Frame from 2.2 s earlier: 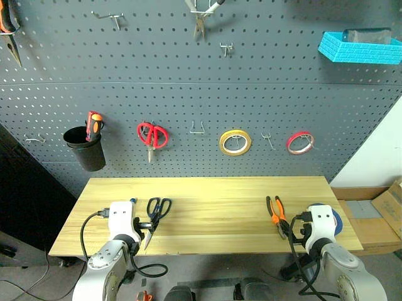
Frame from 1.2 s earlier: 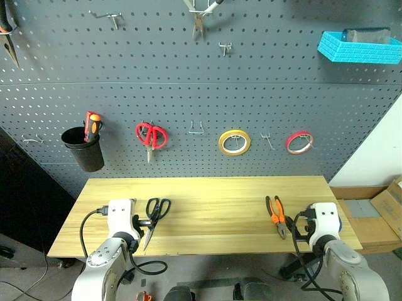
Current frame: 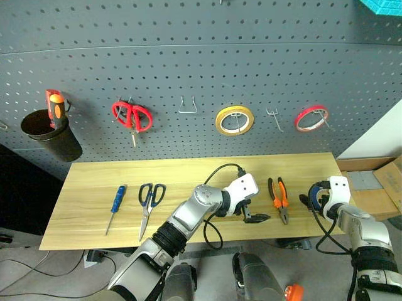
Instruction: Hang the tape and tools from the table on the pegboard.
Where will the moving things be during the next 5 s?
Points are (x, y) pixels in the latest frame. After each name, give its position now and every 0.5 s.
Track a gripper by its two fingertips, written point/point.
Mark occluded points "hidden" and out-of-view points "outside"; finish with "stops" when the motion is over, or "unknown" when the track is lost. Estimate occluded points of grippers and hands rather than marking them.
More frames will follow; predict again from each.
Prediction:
blue tape roll: (329, 198) (328, 196) (326, 187) (306, 162) (270, 144) (261, 142) (260, 141) (271, 132) (271, 128) (269, 125) (273, 125)
orange and black pliers: (279, 199) (281, 199) (279, 200) (272, 202) (269, 206) (270, 206) (272, 204) (276, 198) (277, 195) (277, 192) (251, 166)
blue-handled scissors: (150, 207) (151, 206) (151, 208) (149, 215) (150, 219) (151, 219) (151, 217) (151, 210) (150, 207) (149, 205) (150, 203)
blue screwdriver: (116, 208) (118, 206) (118, 210) (116, 219) (117, 222) (117, 222) (119, 219) (117, 212) (116, 209) (115, 206) (117, 204)
left gripper: (254, 194)/(271, 217) (261, 191)/(275, 216) (255, 185)/(269, 210) (232, 177)/(251, 196) (221, 165)/(243, 181) (220, 158)/(241, 173) (212, 185)/(228, 204) (212, 194)/(225, 217) (212, 195)/(226, 218) (212, 196)/(227, 219) (194, 184)/(216, 202)
right gripper: (300, 197)/(325, 194) (307, 197)/(321, 194) (309, 193)/(315, 189) (285, 174)/(292, 169) (255, 157)/(264, 150) (254, 154)/(268, 145) (254, 191)/(275, 176) (263, 195)/(278, 181) (266, 191)/(278, 180) (268, 187)/(277, 180) (242, 164)/(254, 155)

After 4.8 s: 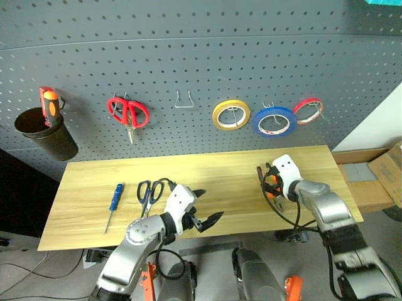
blue tape roll: (274, 122) (273, 128) (279, 131) (283, 130) (287, 125) (290, 125) (278, 119) (280, 117) (281, 116) (285, 117) (288, 118)
orange and black pliers: (271, 187) (228, 128) (216, 61) (206, 61) (204, 79) (218, 85) (210, 94) (214, 91) (214, 89) (215, 89) (218, 90)
blue-handled scissors: (148, 204) (154, 202) (159, 201) (158, 199) (157, 195) (159, 194) (154, 195) (154, 193) (153, 192) (154, 191) (158, 190)
blue screwdriver: (114, 206) (122, 202) (128, 201) (127, 199) (127, 195) (128, 192) (118, 195) (119, 193) stops
left gripper: (206, 191)/(224, 212) (178, 169)/(205, 182) (161, 133)/(191, 142) (159, 122)/(189, 130) (162, 127)/(188, 136) (157, 147)/(185, 153) (150, 179)/(178, 181) (138, 195)/(167, 196) (136, 196)/(165, 197) (141, 200)/(152, 201) (151, 202)/(156, 203)
right gripper: (264, 184)/(273, 177) (216, 127)/(235, 116) (200, 58)/(226, 46) (190, 58)/(216, 46) (192, 81)/(217, 70) (217, 108)/(243, 92) (215, 184)/(231, 161) (209, 222)/(214, 189) (205, 223)/(211, 190) (208, 220)/(214, 187) (219, 209)/(225, 179)

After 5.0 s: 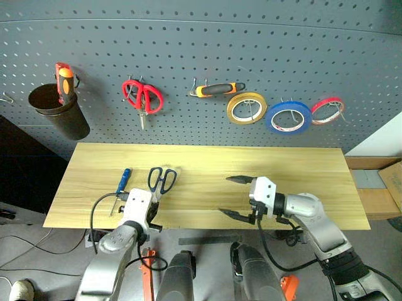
blue tape roll: (288, 118) (288, 134) (276, 142) (275, 144) (276, 145) (276, 143) (277, 124) (285, 113) (284, 113) (281, 124) (278, 134)
orange and black pliers: (218, 90) (227, 107) (222, 117) (221, 119) (221, 119) (218, 119) (213, 98) (211, 85) (210, 85) (215, 96) (219, 106)
blue-handled scissors: (158, 190) (160, 161) (146, 126) (158, 128) (162, 138) (161, 137) (146, 115) (132, 103) (131, 103) (144, 112) (156, 120)
blue screwdriver: (121, 190) (134, 196) (134, 202) (134, 203) (134, 203) (131, 205) (122, 195) (114, 189) (106, 164) (84, 104) (56, 41)
left gripper: (151, 202)/(156, 203) (146, 176)/(152, 177) (139, 144)/(144, 145) (153, 145)/(158, 147) (157, 154)/(162, 155) (144, 173)/(171, 176) (116, 183)/(143, 185) (112, 173)/(129, 175) (105, 147)/(115, 149) (76, 83)/(90, 86) (43, 14)/(58, 18)
right gripper: (219, 209)/(225, 179) (224, 185)/(239, 159) (214, 169)/(234, 143) (217, 167)/(235, 142) (219, 169)/(237, 144) (216, 179)/(234, 153) (183, 192)/(198, 164) (176, 189)/(193, 164) (178, 181)/(197, 156) (174, 161)/(198, 134) (165, 138)/(188, 113)

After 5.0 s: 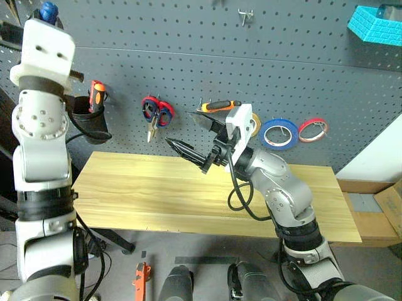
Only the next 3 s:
blue screwdriver: (56, 41) (74, 79) (51, 46) (72, 85) (89, 115) (90, 117) (92, 122)
left gripper: (43, 14)/(58, 18) (65, 64)/(75, 66) (39, 24)/(50, 26) (63, 70)/(73, 71) (55, 70)/(80, 70) (63, 78)/(95, 80) (106, 149)/(143, 149)
right gripper: (165, 138)/(188, 113) (161, 125)/(189, 102) (161, 127)/(189, 103) (161, 127)/(188, 104) (161, 128)/(188, 105) (181, 138)/(203, 113) (231, 167)/(256, 149)

